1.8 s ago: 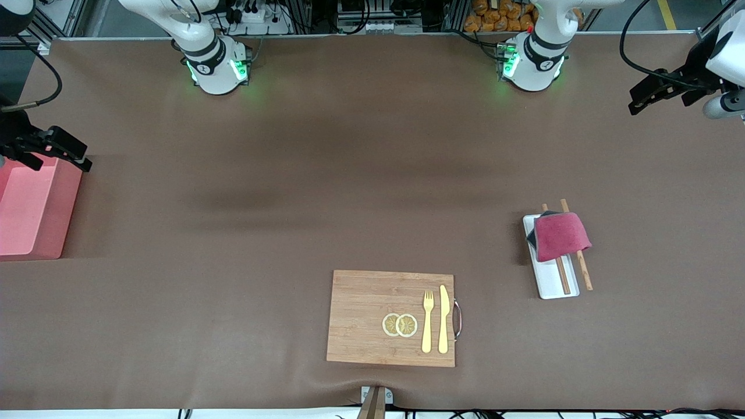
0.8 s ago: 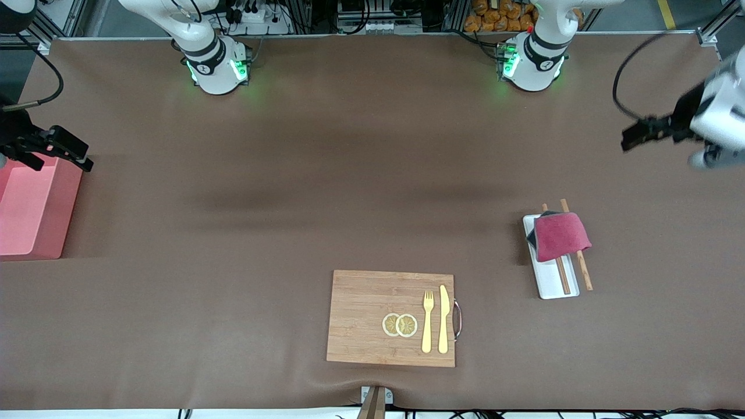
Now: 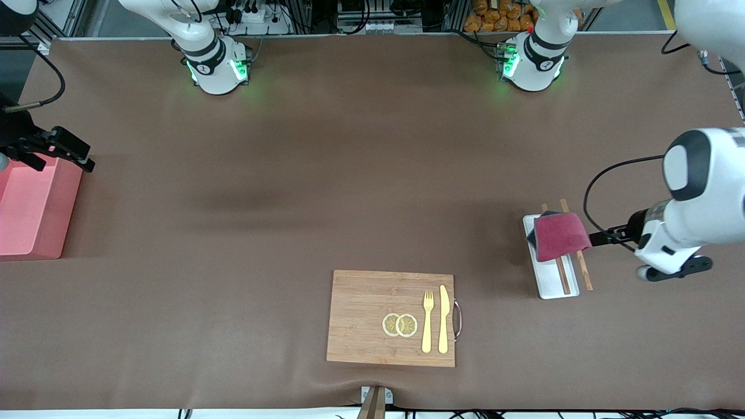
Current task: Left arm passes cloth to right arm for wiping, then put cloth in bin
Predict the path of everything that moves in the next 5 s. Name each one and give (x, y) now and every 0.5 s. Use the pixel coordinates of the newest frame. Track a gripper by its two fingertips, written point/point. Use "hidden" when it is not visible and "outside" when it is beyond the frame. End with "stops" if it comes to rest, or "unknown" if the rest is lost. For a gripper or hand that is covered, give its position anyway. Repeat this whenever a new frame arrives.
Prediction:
pink and grey cloth: (559, 235) (559, 235) (559, 235) (559, 235) (559, 235) (559, 235) (542, 226) (486, 207) (378, 190) (324, 182) (278, 175)
robot's left gripper: (592, 241)/(627, 233) (575, 237)/(600, 232) (570, 235)/(589, 232) (568, 235)/(584, 232) (572, 234)/(579, 232) (575, 233)/(576, 233) (570, 222)/(570, 222) (499, 199)/(500, 199) (384, 181)/(384, 180) (320, 179)/(320, 178) (283, 159)/(284, 158)
robot's right gripper: (45, 167)/(91, 168) (47, 168)/(92, 169) (47, 169)/(92, 170) (48, 169)/(93, 170) (50, 170)/(94, 171) (50, 170)/(94, 172) (67, 164)/(106, 170) (104, 138)/(133, 152) (181, 125)/(203, 149) (221, 143)/(240, 171) (253, 166)/(270, 197)

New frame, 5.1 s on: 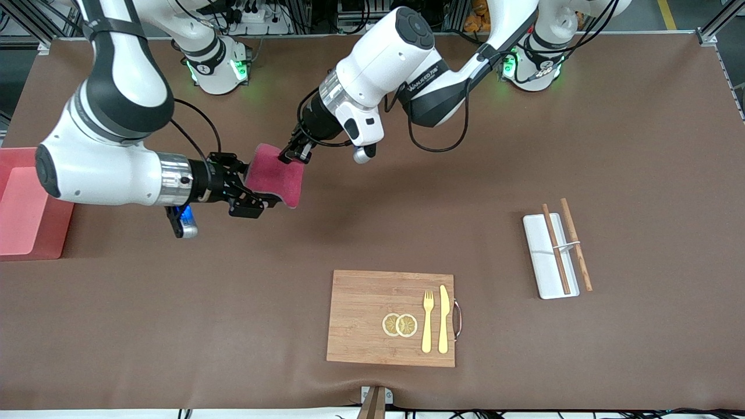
pink and grey cloth: (276, 176) (279, 184) (282, 183) (274, 202) (280, 222) (234, 240) (144, 245) (102, 243) (165, 245) (206, 240) (134, 230)
robot's left gripper: (282, 159)/(282, 158) (282, 162)/(282, 161) (289, 174)/(294, 154) (379, 166)/(403, 137) (512, 175)/(549, 152) (568, 172)/(609, 155) (625, 155)/(669, 142) (636, 147)/(680, 137) (631, 138)/(678, 129) (626, 134)/(674, 128) (623, 134)/(671, 128)
robot's right gripper: (258, 170)/(275, 201) (276, 183)/(281, 193) (280, 187)/(281, 188) (256, 204)/(257, 205) (284, 226)/(285, 227) (240, 244)/(240, 245) (135, 248)/(136, 249) (78, 239)/(79, 239) (164, 251)/(165, 251) (245, 245)/(246, 245) (214, 251)/(215, 251)

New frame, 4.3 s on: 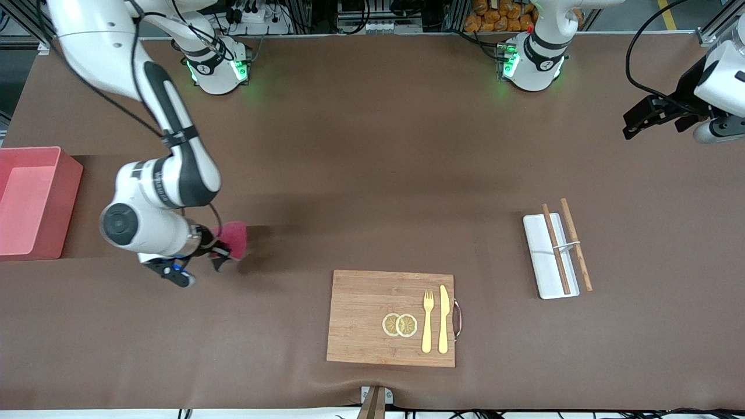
pink and grey cloth: (229, 243) (158, 233) (86, 223) (14, 213) (4, 210) (13, 216) (21, 222) stops
robot's right gripper: (224, 246)/(225, 247) (245, 247)/(246, 248) (116, 247)/(117, 247) outside outside (6, 216)/(7, 215) (13, 223)/(32, 218) outside/(10, 220) outside/(12, 219) (27, 218)/(67, 214) (62, 198)/(102, 195)

